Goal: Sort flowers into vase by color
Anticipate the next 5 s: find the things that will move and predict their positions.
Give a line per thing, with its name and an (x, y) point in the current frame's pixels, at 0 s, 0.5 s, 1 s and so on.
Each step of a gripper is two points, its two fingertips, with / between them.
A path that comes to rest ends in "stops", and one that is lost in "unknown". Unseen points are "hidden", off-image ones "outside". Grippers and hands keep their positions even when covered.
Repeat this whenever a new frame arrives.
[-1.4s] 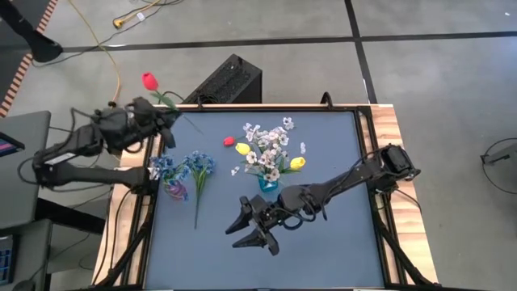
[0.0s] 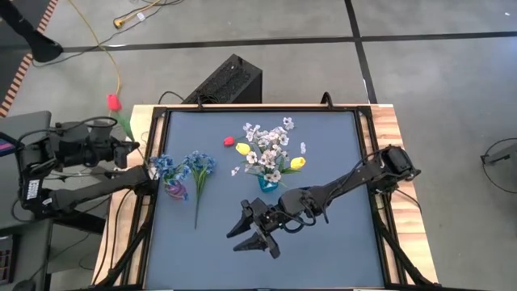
red tulip with leaves: (124, 123) (123, 132) (122, 141) (121, 150) (123, 150) (124, 150) (139, 151) (147, 154) (152, 158) stops
blue flower bunch: (169, 172) (169, 172) (169, 172) (169, 172) (169, 172) (169, 172) (171, 172) (172, 183) (168, 192) stops
robot's left gripper: (139, 145)/(139, 145) (134, 152)/(134, 152) (137, 159)/(137, 159) (142, 163)/(142, 163) (142, 162)/(142, 162) (144, 164)/(144, 164) (155, 168)/(155, 168) (162, 174)/(162, 174) (162, 174)/(163, 177) (156, 177)/(158, 181) (144, 169)/(145, 174)
robot's right gripper: (234, 251)/(228, 238) (232, 248)/(226, 235) (229, 239)/(224, 226) (229, 239)/(224, 226) (230, 239)/(224, 227) (230, 239)/(224, 227) (230, 241)/(224, 228) (230, 239)/(224, 227) (231, 241)/(225, 229) (232, 243)/(225, 231) (236, 248)/(228, 237)

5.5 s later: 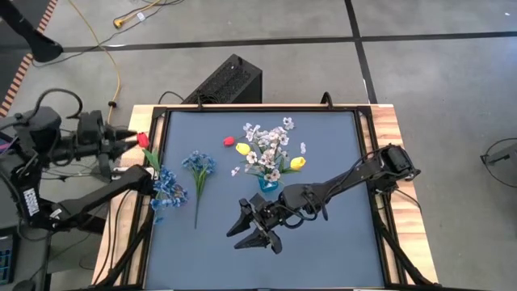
robot's left gripper: (137, 134)/(139, 142) (155, 130)/(155, 138) (156, 131)/(155, 139) (156, 130)/(155, 137) (156, 134)/(155, 141) (156, 135)/(155, 142) (155, 135)/(154, 143) (155, 135)/(154, 143) (154, 128)/(155, 135) (151, 121)/(154, 127) (149, 118)/(152, 122)
robot's right gripper: (234, 247)/(227, 236) (226, 238)/(226, 226) (217, 239)/(220, 226) (194, 243)/(199, 231) (192, 218)/(198, 212) (187, 220)/(192, 214) (212, 256)/(215, 248) (238, 199)/(241, 189) (280, 89)/(284, 81) (295, 107)/(296, 101) (289, 127)/(289, 121)

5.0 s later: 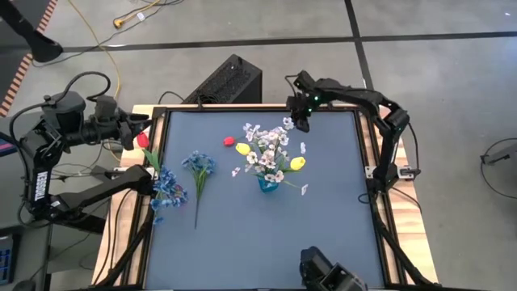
red tulip: (238, 150) (238, 150) (238, 150) (243, 133) (252, 87) (263, 34) (201, 74) (164, 101) (164, 109) (159, 112) (154, 108)
robot's left gripper: (149, 118)/(152, 122) (148, 115)/(151, 119) (147, 112)/(151, 115) (146, 104)/(150, 107) (151, 98)/(154, 103) (165, 101)/(164, 108) (192, 129)/(187, 137) (200, 134)/(197, 144) (195, 120)/(192, 130) (176, 110)/(173, 121) (181, 107)/(179, 118)
robot's right gripper: (289, 127)/(289, 121) (289, 132)/(289, 126) (292, 135)/(292, 131) (295, 129)/(295, 129) (293, 100)/(293, 100) (271, 106)/(271, 106) (221, 140)/(221, 140) (212, 152)/(212, 151) (213, 156)/(213, 156) (213, 155)/(213, 155) (214, 151)/(214, 151)

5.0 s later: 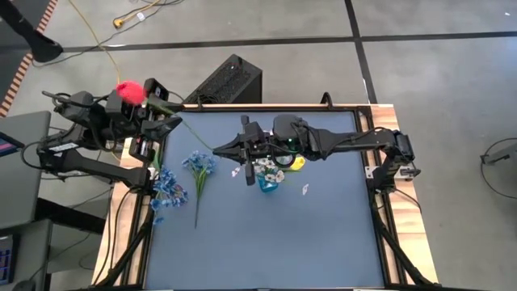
red tulip: (154, 108) (149, 100) (137, 99) (167, 135) (188, 171) (196, 167) (190, 162) (190, 165) stops
robot's left gripper: (181, 107)/(179, 118) (169, 111)/(169, 111) (157, 117)/(157, 117) (172, 151)/(172, 151) (193, 175)/(193, 175) (198, 164)/(198, 164) (185, 161)/(185, 161) (188, 167)/(188, 167) (182, 167)/(182, 167) stops
robot's right gripper: (214, 151)/(214, 151) (214, 151)/(214, 148) (213, 157)/(213, 143) (216, 168)/(214, 151) stops

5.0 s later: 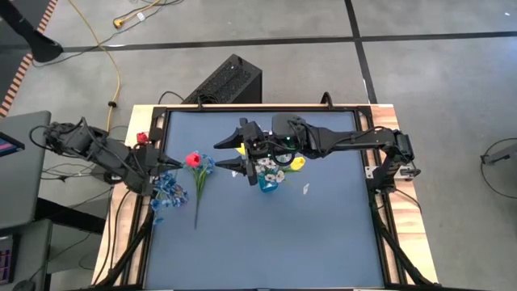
blue flower bunch: (168, 192) (165, 194) (164, 194) (165, 193) (164, 194) (162, 195) (159, 196) stops
robot's left gripper: (183, 166)/(183, 166) (182, 168)/(182, 168) (183, 172)/(183, 172) (177, 160)/(177, 160) (184, 169)/(184, 169) (176, 168)/(176, 168) (174, 171)/(174, 171) (175, 171)/(175, 171) (174, 176)/(174, 176) stops
robot's right gripper: (215, 164)/(215, 148) (215, 164)/(214, 148) (215, 164)/(214, 148) (215, 164)/(214, 147) (215, 160)/(215, 144) (215, 158)/(216, 142) (215, 156)/(216, 141) (215, 157)/(216, 141) (213, 174)/(213, 157) (192, 169)/(195, 153) (189, 170)/(192, 154)

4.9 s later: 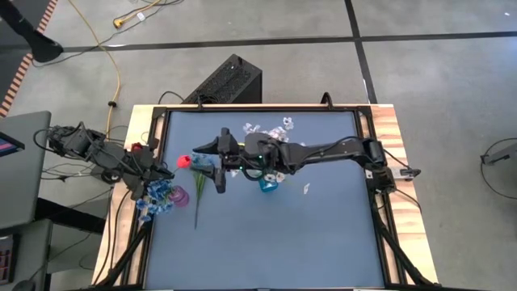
red tulip with leaves: (149, 164) (149, 164) (150, 164) (151, 164) (153, 164) (157, 165) (161, 165) stops
red tulip: (179, 168) (179, 168) (180, 169) (181, 171) (184, 172) (188, 174) (192, 176) (195, 176) stops
robot's left gripper: (174, 178)/(174, 178) (174, 178)/(174, 178) (174, 178)/(174, 178) (172, 172)/(170, 178) (156, 161)/(152, 168) (138, 145)/(133, 153) (163, 161)/(160, 169) (189, 180)/(187, 187) (191, 174)/(190, 181) (195, 178)/(194, 185) (194, 180)/(193, 183)
robot's right gripper: (190, 167)/(194, 151) (188, 173)/(191, 157) (189, 167)/(191, 157) (190, 165)/(190, 164) stops

